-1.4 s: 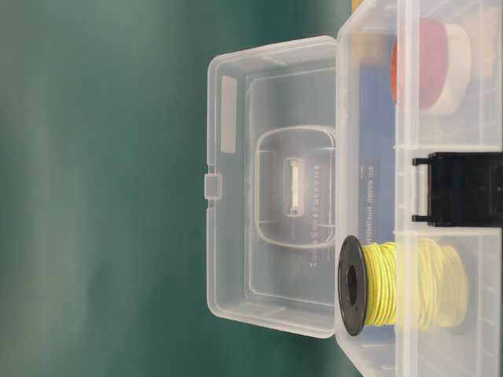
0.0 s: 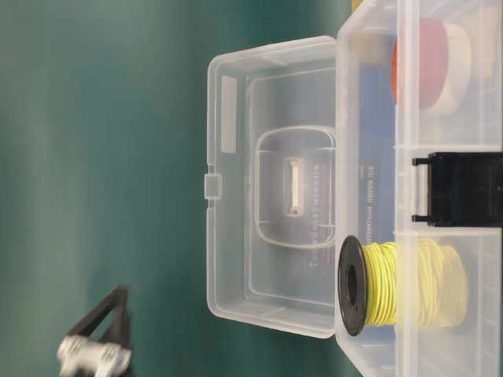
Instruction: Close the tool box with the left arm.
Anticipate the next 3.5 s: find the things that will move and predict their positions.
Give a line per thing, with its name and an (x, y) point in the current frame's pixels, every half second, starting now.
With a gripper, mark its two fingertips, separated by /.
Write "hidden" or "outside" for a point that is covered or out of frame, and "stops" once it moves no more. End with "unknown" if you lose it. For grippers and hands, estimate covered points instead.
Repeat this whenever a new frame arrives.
clear plastic toolbox lid: (273, 187) (273, 187) (273, 187) (257, 187) (245, 188) (336, 188) stops
black robot gripper: (123, 287)/(127, 288) (188, 241)/(193, 245) (219, 225)/(224, 229) (186, 232)/(192, 237) (170, 249)/(177, 258) (171, 314)/(177, 327) outside outside

